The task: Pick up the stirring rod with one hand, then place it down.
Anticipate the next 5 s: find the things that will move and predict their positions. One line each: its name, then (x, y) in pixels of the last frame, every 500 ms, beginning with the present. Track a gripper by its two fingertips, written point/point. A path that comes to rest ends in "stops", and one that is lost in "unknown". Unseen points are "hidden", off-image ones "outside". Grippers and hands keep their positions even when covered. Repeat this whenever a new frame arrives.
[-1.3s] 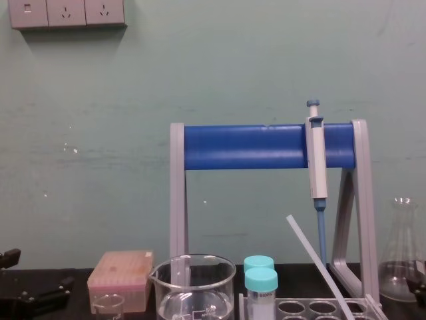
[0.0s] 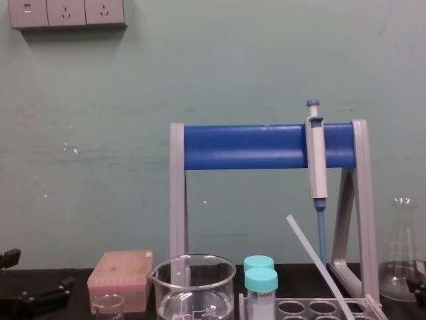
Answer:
white translucent stirring rod: (331, 286) (331, 286) (331, 286) (331, 286) (331, 286) (331, 286) (331, 286) (331, 286) (332, 285) (335, 259) (349, 179)
right black gripper: (409, 284)/(425, 259) (394, 262)/(421, 236) (380, 240)/(417, 212) (361, 226)/(404, 198) (320, 243)/(358, 221) (295, 260)/(329, 237) (289, 265)/(322, 242) (294, 261)/(318, 244) (304, 256)/(312, 249) (311, 226)/(316, 222) (333, 141)/(343, 135)

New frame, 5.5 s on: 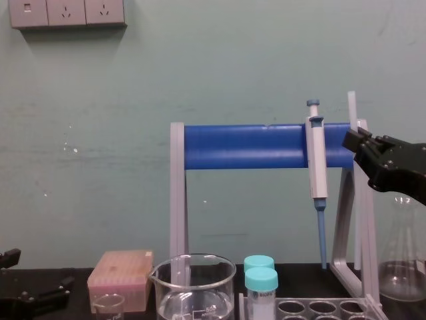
white translucent stirring rod: (356, 181) (357, 183) (356, 182) (356, 181) (356, 181) (356, 181) (356, 181) (356, 181) (358, 188) (360, 206) (354, 230)
right black gripper: (345, 139)/(357, 134) (346, 142)/(358, 137) (346, 141)/(358, 136) (345, 140)/(357, 135) (345, 140)/(357, 135) (345, 140)/(357, 135) (345, 140)/(357, 135) (345, 140)/(357, 135) (346, 146)/(358, 142) (347, 164)/(358, 159) (338, 189)/(349, 184)

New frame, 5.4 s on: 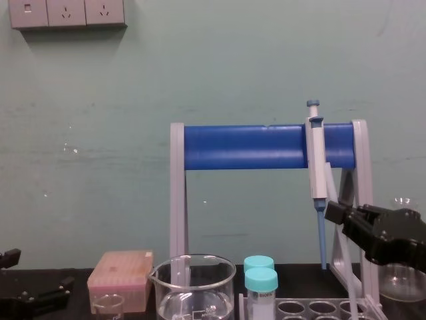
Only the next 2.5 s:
white translucent stirring rod: (344, 250) (342, 271) (338, 277) (334, 283) stops
right black gripper: (328, 211)/(337, 207) (324, 234)/(333, 229) (319, 236)/(333, 227) (314, 239)/(333, 226) (310, 236)/(339, 218) (356, 217)/(393, 195)

